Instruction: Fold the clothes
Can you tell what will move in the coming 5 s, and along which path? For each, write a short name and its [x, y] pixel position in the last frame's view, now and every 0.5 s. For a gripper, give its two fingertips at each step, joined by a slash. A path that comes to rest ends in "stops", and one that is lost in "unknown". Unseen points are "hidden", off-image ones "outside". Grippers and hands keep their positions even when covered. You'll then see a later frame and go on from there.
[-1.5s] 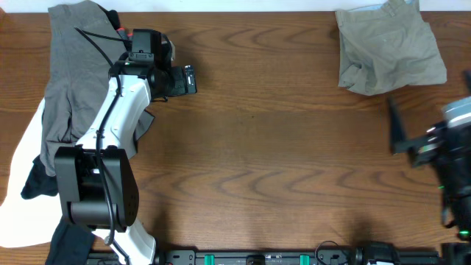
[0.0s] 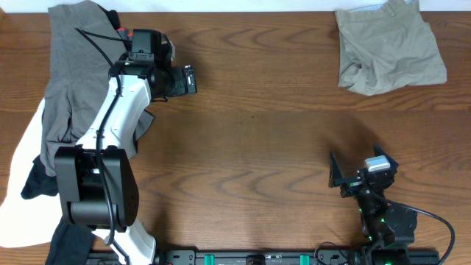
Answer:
robot's left gripper: [163, 87]/[195, 83] [163, 87]/[195, 83] [162, 94]/[193, 89] [160, 91]/[195, 96] [148, 139]/[184, 144] [140, 150]/[176, 153] [135, 148]/[173, 151] [129, 147]/[168, 149] stops

